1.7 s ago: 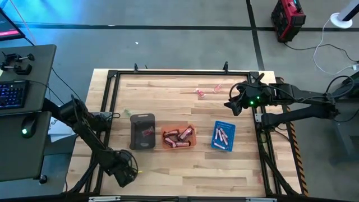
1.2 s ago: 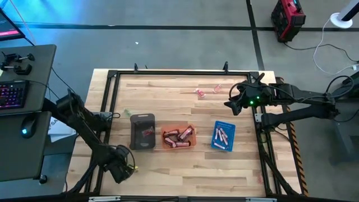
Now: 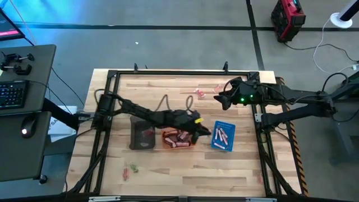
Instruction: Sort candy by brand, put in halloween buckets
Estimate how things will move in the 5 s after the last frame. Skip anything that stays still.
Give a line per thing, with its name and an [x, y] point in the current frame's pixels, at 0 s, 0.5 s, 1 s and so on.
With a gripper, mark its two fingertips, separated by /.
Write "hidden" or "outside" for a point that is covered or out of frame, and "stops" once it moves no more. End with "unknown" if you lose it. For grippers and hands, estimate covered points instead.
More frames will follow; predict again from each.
pink wrapped candy: [217, 88] [217, 88] [217, 88] [217, 88] [217, 88] [218, 88] hidden hidden hidden [156, 123] hidden
robot's left gripper: [210, 133]/[210, 133] [223, 131]/[224, 135] [192, 111]/[194, 118] [165, 103]/[169, 107] [165, 83]/[168, 87] [165, 82]/[169, 86] [166, 83]/[169, 87] [169, 91]/[171, 95] [160, 93]/[160, 97] [154, 83]/[156, 87] [150, 80]/[151, 84]
robot's right gripper: [215, 97]/[219, 94] [216, 94]/[220, 91] [221, 91]/[226, 89] [217, 87]/[223, 87] [215, 88]/[221, 90] [217, 86]/[222, 89] [224, 84]/[225, 84] [220, 79]/[220, 79] [180, 103]/[181, 103] [152, 126]/[152, 126] [141, 134]/[143, 132]

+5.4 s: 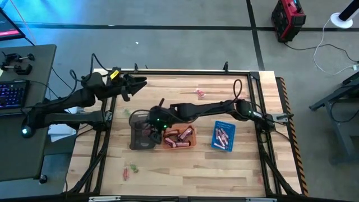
green wrapped candy: [127, 113] [127, 113] [127, 113] hidden hidden hidden hidden hidden hidden [147, 138] [147, 136]
robot's left gripper: [147, 78]/[147, 82] [151, 81]/[151, 85] [126, 97]/[130, 103] [125, 107]/[125, 113] [126, 109]/[126, 115] [127, 107]/[127, 108] [134, 109]/[134, 109] [136, 135]/[136, 137] [136, 137]/[136, 145] [134, 163]/[128, 171] [139, 161]/[134, 168]
robot's right gripper: [148, 136]/[151, 128] [180, 130]/[181, 121] [195, 126]/[200, 122] [193, 127]/[197, 123] [193, 127]/[197, 123] [193, 128]/[197, 124] [194, 132]/[197, 127] stops

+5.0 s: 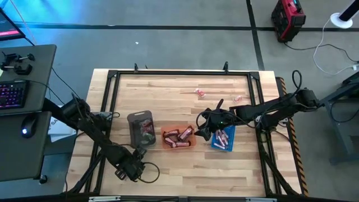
pink wrapped candy: [200, 93] [200, 93] [200, 93] [200, 93] [200, 93] [200, 93] [200, 93] hidden hidden [177, 88] [164, 107]
robot's left gripper: [139, 161]/[134, 167] [135, 166]/[134, 166] [144, 124]/[144, 125] [138, 125]/[140, 129] [149, 122]/[151, 129] [158, 87]/[162, 88] [154, 71]/[158, 71] [155, 71]/[159, 73] [155, 73]/[159, 75] [147, 67]/[149, 71] [146, 67]/[148, 71]
robot's right gripper: [194, 134]/[198, 129] [195, 134]/[199, 129] [194, 132]/[198, 127] [187, 121]/[191, 117] [196, 94]/[204, 93] [200, 88]/[207, 85] [200, 93]/[205, 89] [197, 97]/[202, 93] [202, 98]/[203, 97] [193, 85]/[193, 85] [160, 111]/[160, 111]

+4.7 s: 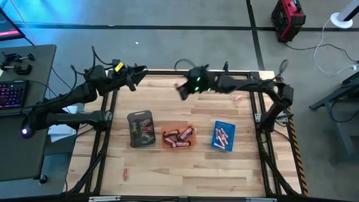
pink wrapped candy: [177, 88] [155, 120] [145, 127] [139, 132] stops
pink wrapped candy: [237, 99] [237, 99] [237, 99] [237, 99] [237, 99] hidden hidden hidden hidden hidden [157, 119]
robot's left gripper: [145, 67]/[148, 70] [146, 67]/[148, 71] [146, 68]/[149, 72] [145, 65]/[146, 68] [145, 66]/[146, 69] [146, 65]/[147, 69] [149, 73]/[150, 76] [149, 72]/[150, 75] [148, 70]/[149, 73] [148, 71]/[150, 74] [149, 73]/[149, 76]
robot's right gripper: [178, 89]/[178, 89] [155, 120]/[155, 120] [143, 128]/[144, 124] [154, 125]/[154, 120] [185, 101]/[186, 96] [220, 96]/[225, 97] [235, 94]/[239, 98] [236, 97]/[240, 101] [237, 98]/[237, 98] [197, 84]/[197, 84] [155, 121]/[155, 121]

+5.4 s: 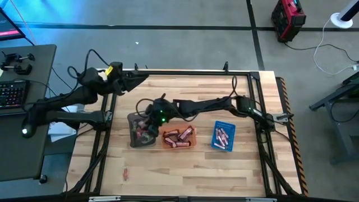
pink wrapped candy: [142, 125] [144, 127] [146, 129] stops
red wrapped candy: [126, 173] [126, 173] [126, 173] [126, 173] hidden hidden hidden hidden [145, 166] hidden [142, 130]
robot's left gripper: [149, 75]/[146, 78] [149, 78]/[146, 81] [149, 78]/[146, 82] [152, 86]/[150, 90] [148, 126]/[151, 132] [116, 168]/[125, 172] [120, 174]/[130, 176] [123, 173]/[132, 174] [139, 166]/[140, 167] [149, 141]/[149, 141] [144, 123]/[146, 126]
robot's right gripper: [143, 130]/[144, 127] [147, 136]/[147, 129] [152, 131]/[151, 123] [184, 110]/[184, 102] [209, 111]/[213, 106] [212, 115]/[216, 110] [211, 114]/[215, 109] stops

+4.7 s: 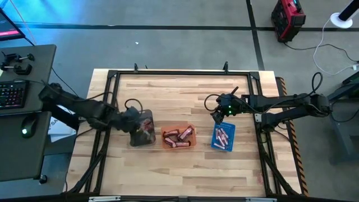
robot's left gripper: [142, 130]/[142, 130] [143, 119]/[147, 124] [134, 94]/[136, 97] [135, 103]/[135, 103] [137, 113]/[137, 113] [141, 114]/[141, 114] stops
robot's right gripper: [211, 114]/[215, 109] [208, 108]/[212, 102] [216, 100]/[217, 98] [220, 107]/[220, 107] [224, 117]/[224, 117] [224, 131]/[224, 131] [229, 120]/[229, 120] stops

